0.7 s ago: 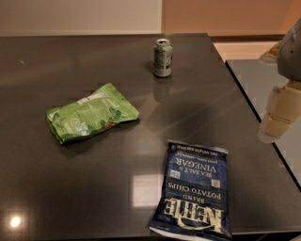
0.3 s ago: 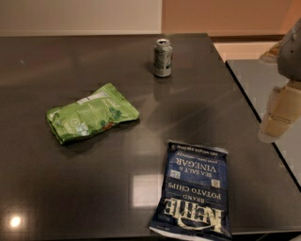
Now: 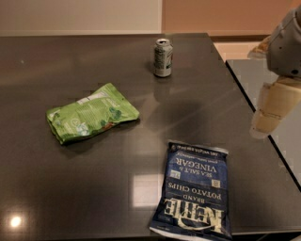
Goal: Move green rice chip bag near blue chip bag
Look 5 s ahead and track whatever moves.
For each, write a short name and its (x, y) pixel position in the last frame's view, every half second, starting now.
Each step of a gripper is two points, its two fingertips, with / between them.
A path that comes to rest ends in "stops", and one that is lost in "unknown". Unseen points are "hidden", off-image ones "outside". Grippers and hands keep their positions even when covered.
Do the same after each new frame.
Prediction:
green rice chip bag: (91, 115) (91, 115) (91, 115) (91, 115) (91, 115) (91, 115) (91, 115) (92, 116) (94, 119) (101, 116) (120, 105)
robot gripper: (257, 136)/(249, 56) (227, 124)/(215, 48) (193, 116)/(178, 46) (161, 112)/(145, 49) (135, 111)/(119, 56) (117, 114)/(102, 68) (111, 121)/(93, 80) (110, 126)/(93, 92) (111, 125)/(99, 104) (116, 119)/(109, 107) (133, 106)/(126, 95)

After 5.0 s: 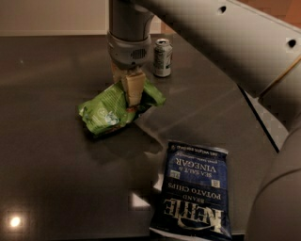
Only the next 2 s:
green rice chip bag: (120, 105) (139, 110) (155, 115) (164, 116) (160, 112)
robot gripper: (133, 106)/(126, 95) (153, 110)/(145, 98) (170, 116)/(163, 103) (178, 118)/(171, 105) (170, 112)/(163, 100)

